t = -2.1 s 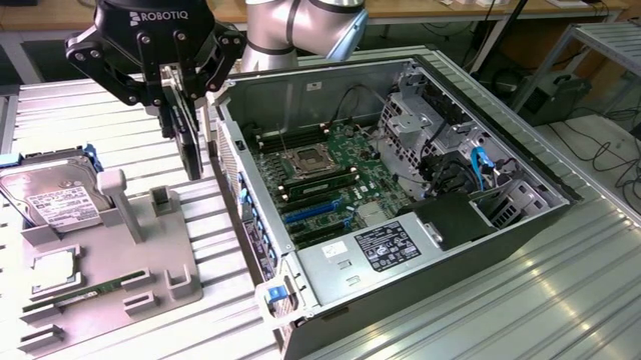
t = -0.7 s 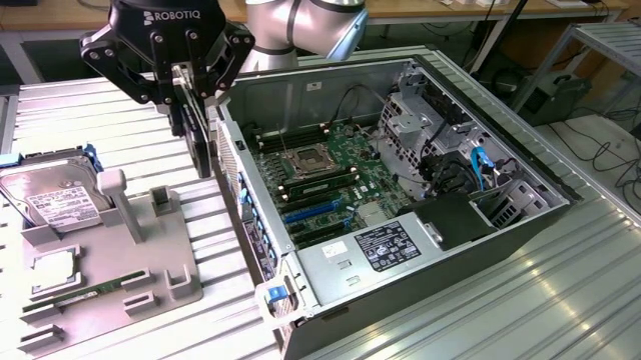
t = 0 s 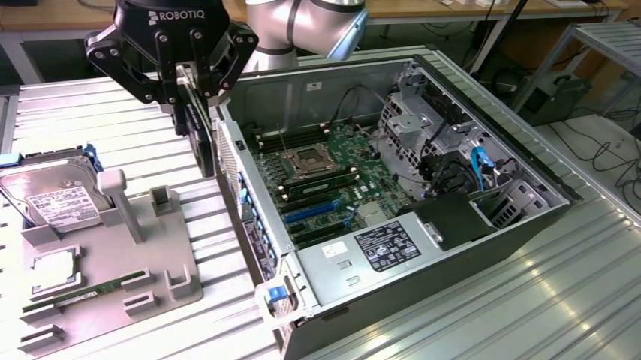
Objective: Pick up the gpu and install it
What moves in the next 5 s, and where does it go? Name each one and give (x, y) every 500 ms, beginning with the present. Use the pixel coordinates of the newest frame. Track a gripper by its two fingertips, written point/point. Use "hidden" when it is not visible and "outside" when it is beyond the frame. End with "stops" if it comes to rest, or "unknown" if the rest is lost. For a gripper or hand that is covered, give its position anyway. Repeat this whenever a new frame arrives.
black graphics card: (198, 123) (202, 122) (206, 122) (209, 121) (213, 120) (216, 120) (220, 119) (224, 118) (228, 118) (231, 118) (235, 117)
gripper: (204, 128)/(186, 131) (208, 127)/(190, 131) (211, 126)/(193, 130) (214, 126)/(196, 130) (217, 126)/(199, 129) (220, 125)/(202, 129) (223, 124)/(205, 128) (226, 124)/(209, 128) (229, 123)/(212, 127) (232, 123)/(215, 126) (236, 122)/(219, 126)

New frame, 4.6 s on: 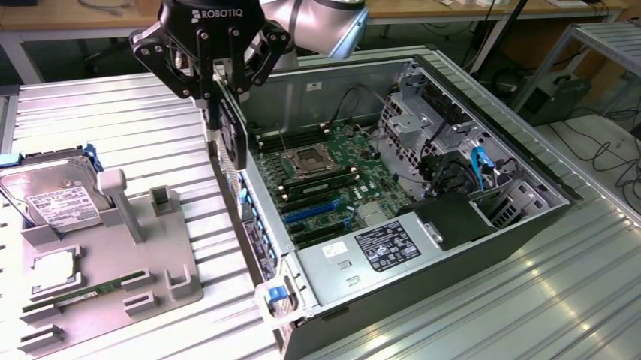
black graphics card: (231, 118) (236, 117) (239, 116) (244, 116) (248, 115) (253, 115) (259, 114) (265, 113) (271, 113) (276, 112) (280, 111)
gripper: (233, 123)/(216, 126) (236, 122)/(220, 126) (240, 122)/(224, 125) (244, 121)/(227, 124) (247, 120)/(231, 124) (251, 120)/(235, 123) (256, 119)/(240, 122) (262, 118)/(247, 121) (267, 117)/(252, 120) (272, 116)/(256, 119) (276, 116)/(260, 119)

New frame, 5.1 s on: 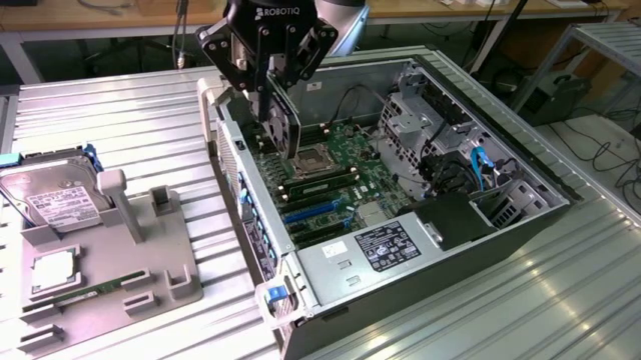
black graphics card: (281, 111) (286, 110) (290, 110) (294, 109) (298, 109) (302, 108) (306, 108) (309, 107) (312, 106) (315, 106) (319, 106)
gripper: (277, 115)/(261, 119) (281, 115)/(266, 118) (284, 114)/(270, 117) (288, 113)/(274, 117) (292, 113)/(277, 116) (295, 112)/(280, 115) (299, 112)/(284, 115) (301, 111)/(287, 114) (305, 111)/(291, 114) (308, 110)/(294, 113) (311, 110)/(297, 113)

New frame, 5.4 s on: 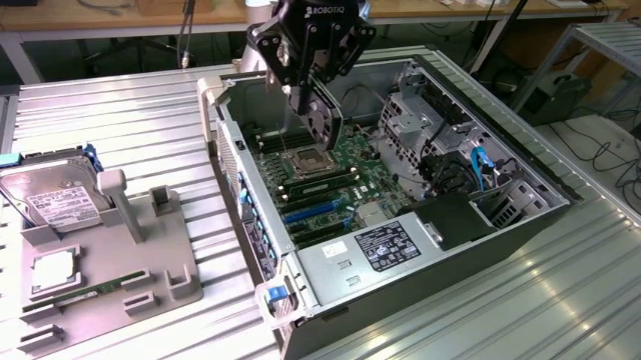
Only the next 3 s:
black graphics card: (322, 105) (328, 104) (335, 104) (340, 103) (345, 102) (350, 102) (355, 101)
gripper: (313, 109)/(299, 112) (319, 108)/(305, 111) (325, 108)/(311, 110) (330, 107)/(317, 110) (335, 106)/(323, 109) (340, 106)/(327, 108) (344, 105)/(332, 108)

